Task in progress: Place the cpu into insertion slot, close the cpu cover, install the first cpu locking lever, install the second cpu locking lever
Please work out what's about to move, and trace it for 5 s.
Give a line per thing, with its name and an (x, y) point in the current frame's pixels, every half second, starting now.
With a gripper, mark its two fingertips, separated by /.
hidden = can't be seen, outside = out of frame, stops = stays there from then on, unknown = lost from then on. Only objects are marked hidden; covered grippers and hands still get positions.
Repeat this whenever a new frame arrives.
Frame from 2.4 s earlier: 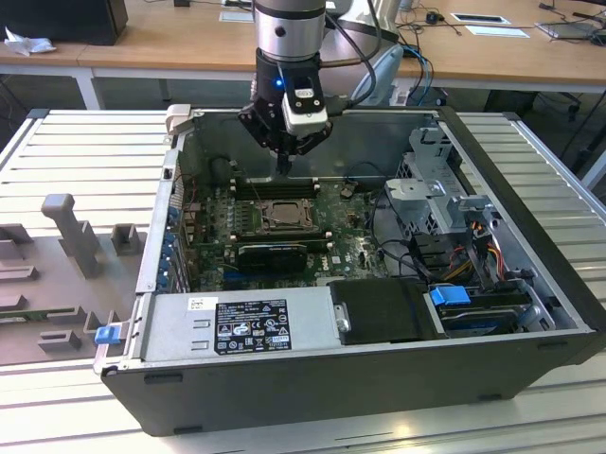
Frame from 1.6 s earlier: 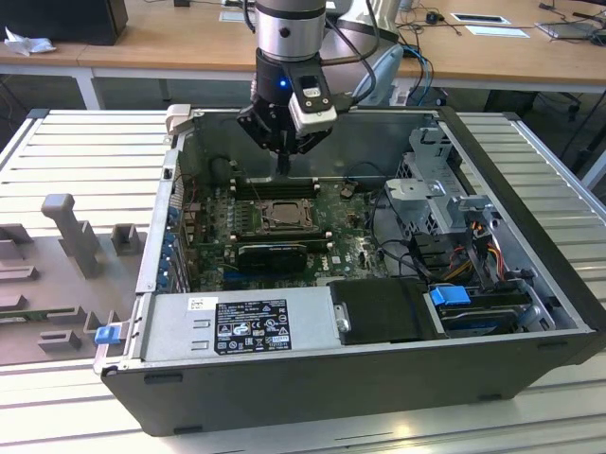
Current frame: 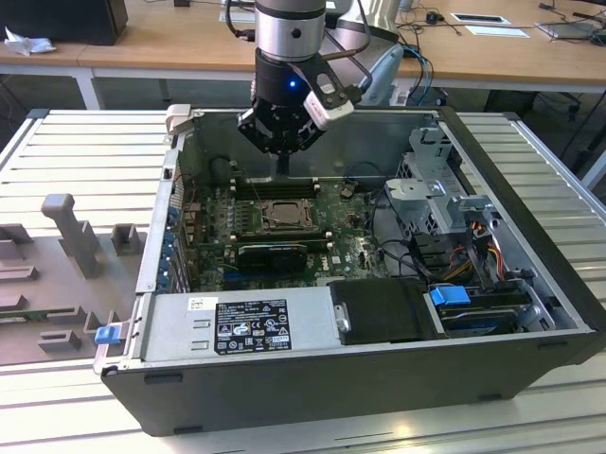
gripper: (283, 173)/(282, 173) (282, 173)/(281, 173) (281, 173)/(281, 173) (280, 173)/(280, 173) (279, 173)/(279, 173) (278, 173)/(278, 173) (278, 173)/(277, 173) (277, 173)/(277, 173) (276, 173)/(276, 173) (269, 174)/(268, 174) (263, 179)/(262, 179)

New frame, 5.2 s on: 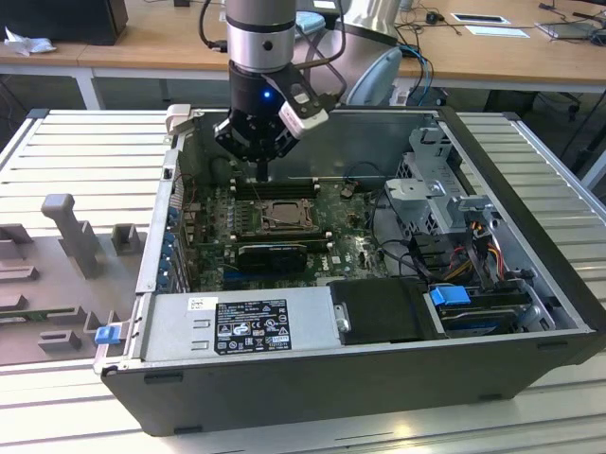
gripper: (262, 180)/(262, 180) (255, 184)/(255, 185) (243, 187)/(242, 187) (240, 185)/(240, 185) (247, 180)/(247, 180) (255, 180)/(254, 180) stops

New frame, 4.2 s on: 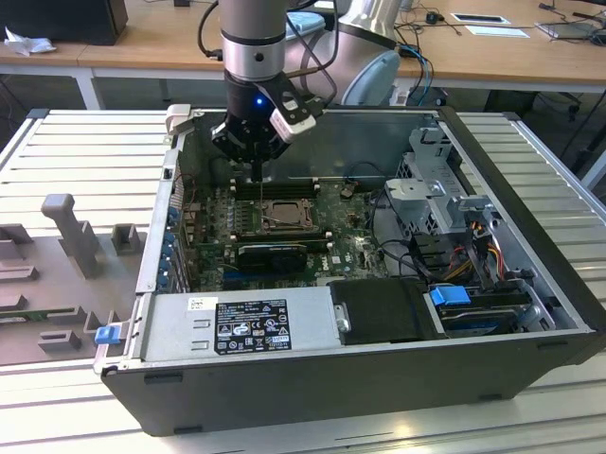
metal cpu locking lever: (261, 187) (262, 187) (262, 187) (272, 190) (280, 193) stops
gripper: (257, 180)/(257, 180) (258, 180)/(257, 180) (258, 180)/(258, 181) (260, 181)/(260, 181) (267, 183)/(267, 183) (269, 184)/(269, 184) (270, 184)/(269, 184) (270, 183)/(270, 183) (272, 185)/(271, 185) (277, 187)/(277, 187) (282, 187)/(282, 187)

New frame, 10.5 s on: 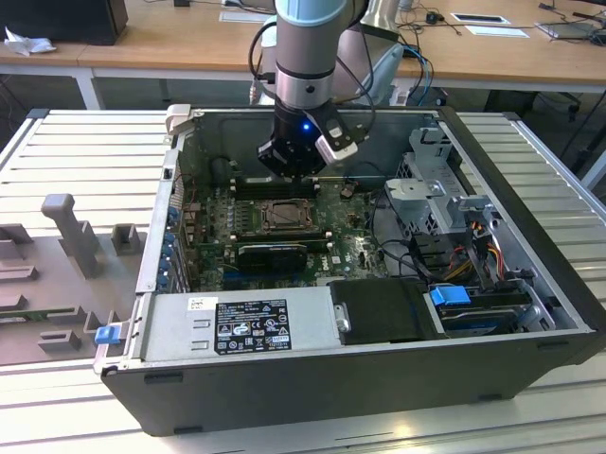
gripper: (295, 192)/(295, 192) (295, 193)/(295, 193) (295, 193)/(295, 193) (295, 193)/(295, 193) (296, 193)/(295, 193) (296, 191)/(296, 191) (297, 198)/(297, 198) (298, 197)/(298, 197) (299, 206)/(299, 206) (300, 216)/(299, 216) (296, 221)/(296, 221)

